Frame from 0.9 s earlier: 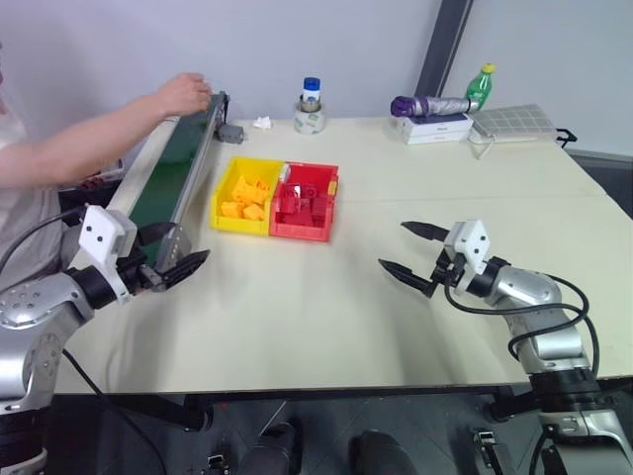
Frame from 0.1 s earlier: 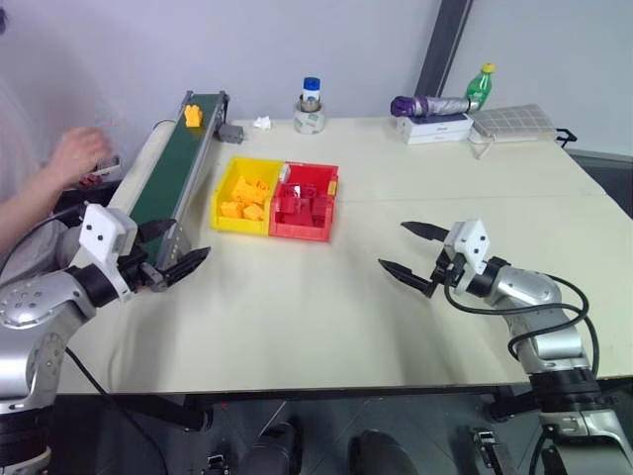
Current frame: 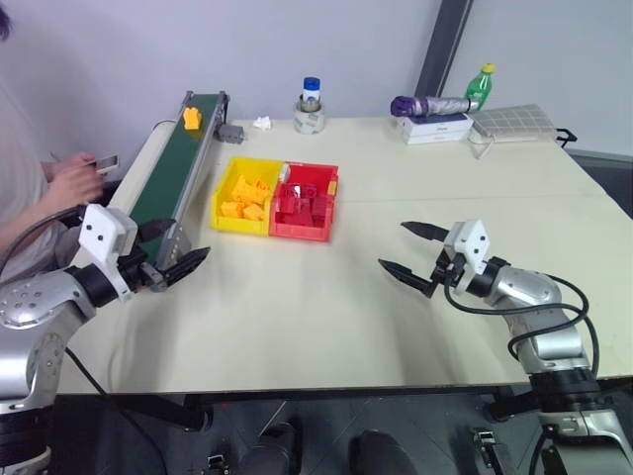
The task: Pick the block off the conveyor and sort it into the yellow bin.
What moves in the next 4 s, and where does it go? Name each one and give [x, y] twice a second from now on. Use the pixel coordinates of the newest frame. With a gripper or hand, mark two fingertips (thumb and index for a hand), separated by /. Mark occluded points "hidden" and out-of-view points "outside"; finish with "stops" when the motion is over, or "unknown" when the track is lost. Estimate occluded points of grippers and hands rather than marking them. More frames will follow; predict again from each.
yellow toy block: [192, 119] [184, 130] [185, 142] [176, 155] [167, 172] [158, 189] [149, 207] [157, 202] [238, 161]
left gripper: [176, 221]/[211, 247] [163, 214]/[198, 237] [47, 243]/[101, 240] [48, 236]/[102, 231] [75, 225]/[124, 221] [102, 215]/[146, 211] [126, 208]/[163, 203] [144, 198]/[166, 196] [226, 158]/[246, 157]
hand on the left: [94, 157]/[99, 175] [79, 160]/[96, 176] [93, 158]/[100, 174] [89, 158]/[98, 175] [86, 158]/[97, 175] [83, 158]/[97, 174] [86, 159]/[96, 174] [93, 157]/[99, 174] [94, 156]/[100, 173]
hand on the right: [95, 170]/[103, 178] [89, 234]/[102, 234] [90, 215]/[106, 209] [80, 228]/[94, 223] [79, 230]/[93, 225] [77, 233]/[92, 228] [76, 235]/[91, 231] [81, 231]/[96, 225] [84, 229]/[97, 222]

